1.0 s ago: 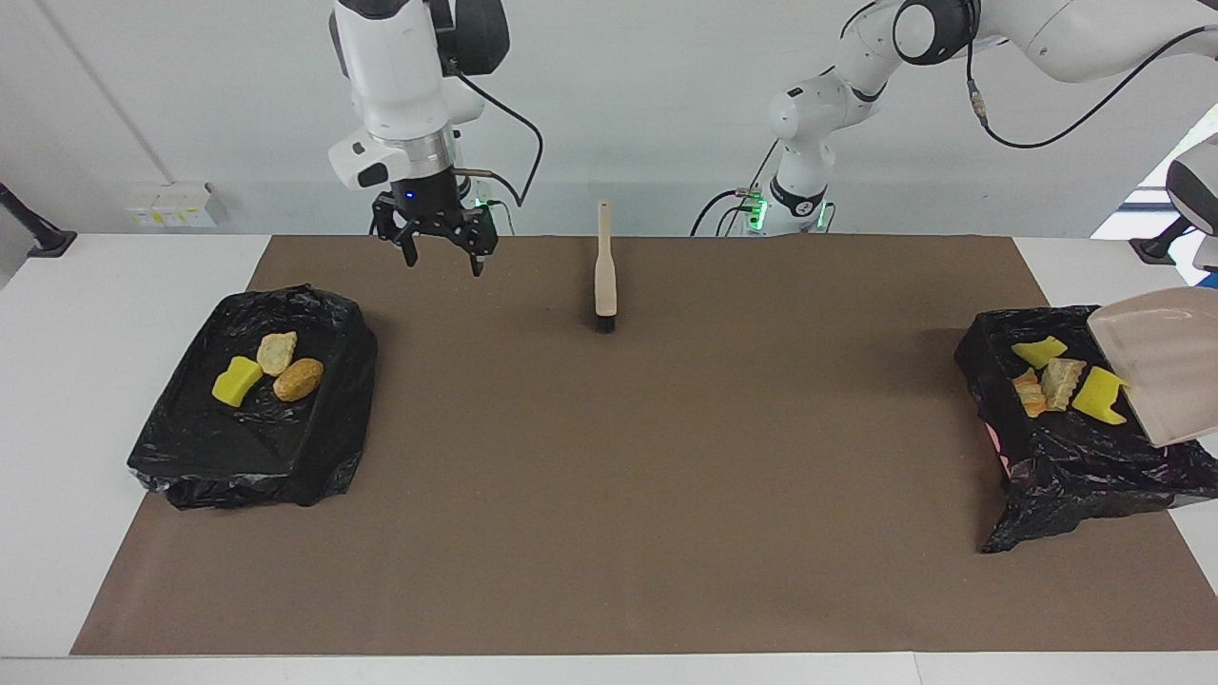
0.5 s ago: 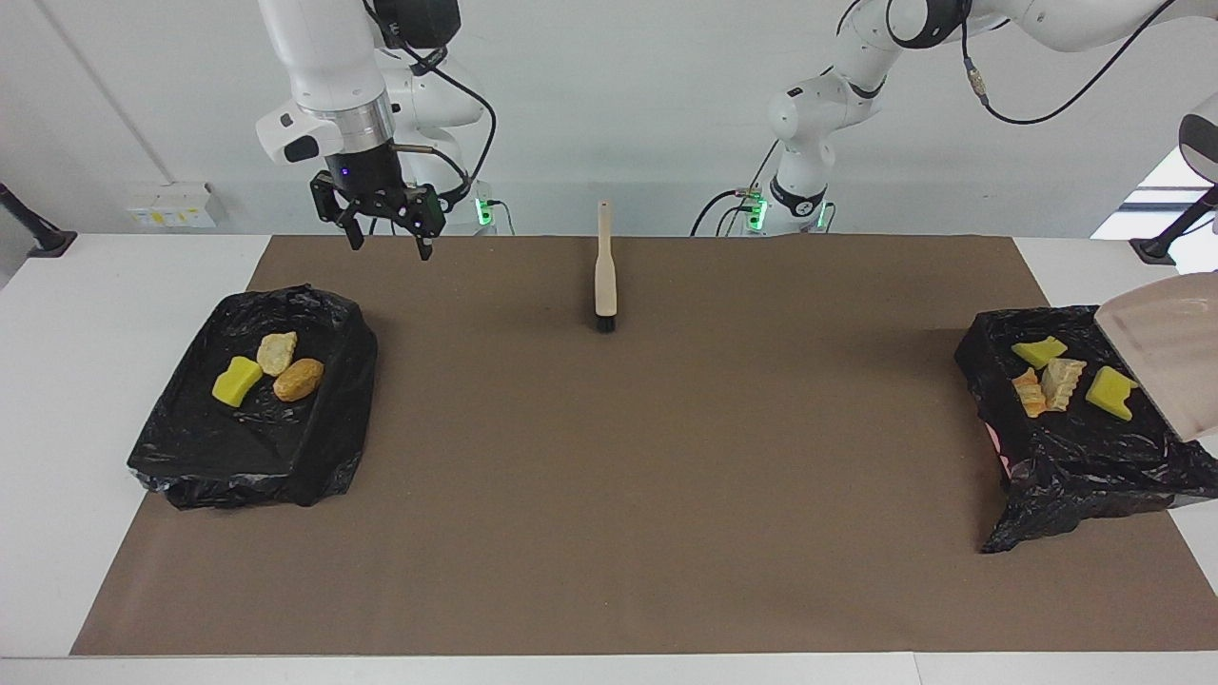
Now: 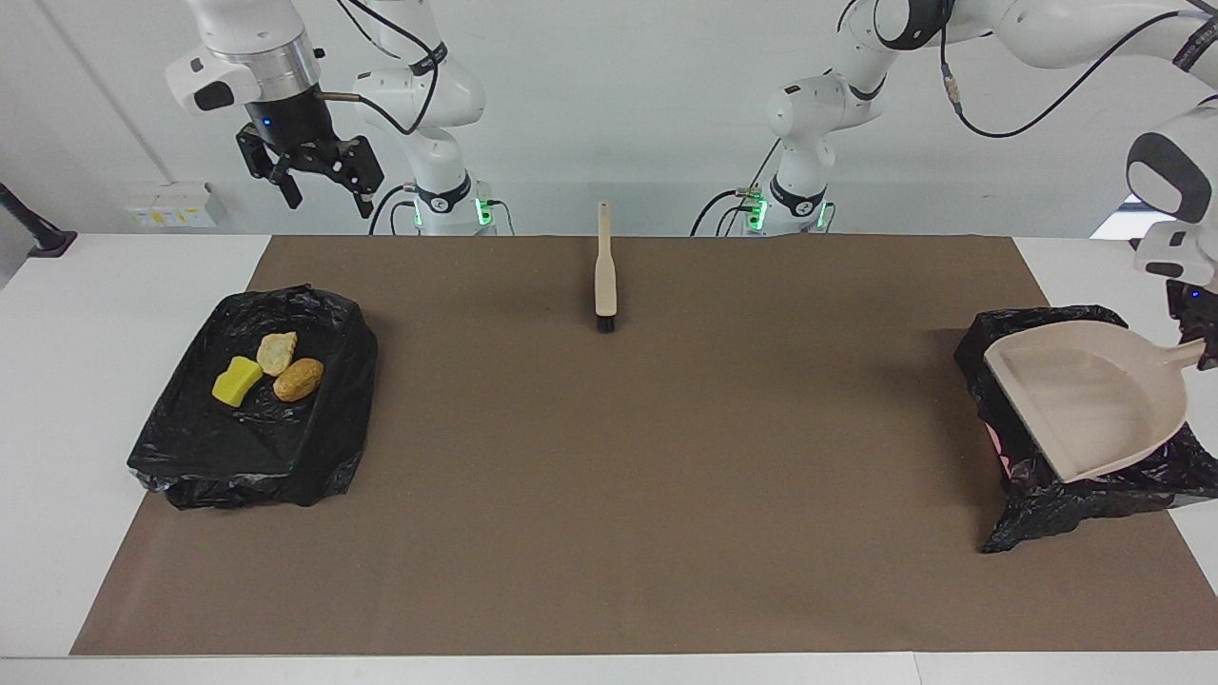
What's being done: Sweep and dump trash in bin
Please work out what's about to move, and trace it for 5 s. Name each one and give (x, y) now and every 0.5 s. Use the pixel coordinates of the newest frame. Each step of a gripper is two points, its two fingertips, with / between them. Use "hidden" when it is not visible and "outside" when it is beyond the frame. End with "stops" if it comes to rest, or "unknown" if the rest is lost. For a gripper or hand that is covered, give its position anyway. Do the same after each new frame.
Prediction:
beige dustpan: (1089, 396) (942, 436) (802, 469) (700, 466) (673, 462) (635, 482) stops
robot's left gripper: (1189, 347)/(1206, 364) (1026, 388)/(1042, 404) (845, 400)/(863, 412) (717, 385)/(735, 391) (669, 384)/(687, 385) (626, 412)/(644, 413) (619, 411)/(643, 412) (630, 406)/(685, 410) (764, 363)/(825, 370) (866, 278)/(932, 285) (924, 231)/(995, 236)
robot's right gripper: (299, 205)/(366, 214) (249, 197)/(314, 206) (258, 211)/(322, 219) (265, 211)/(329, 219) stops

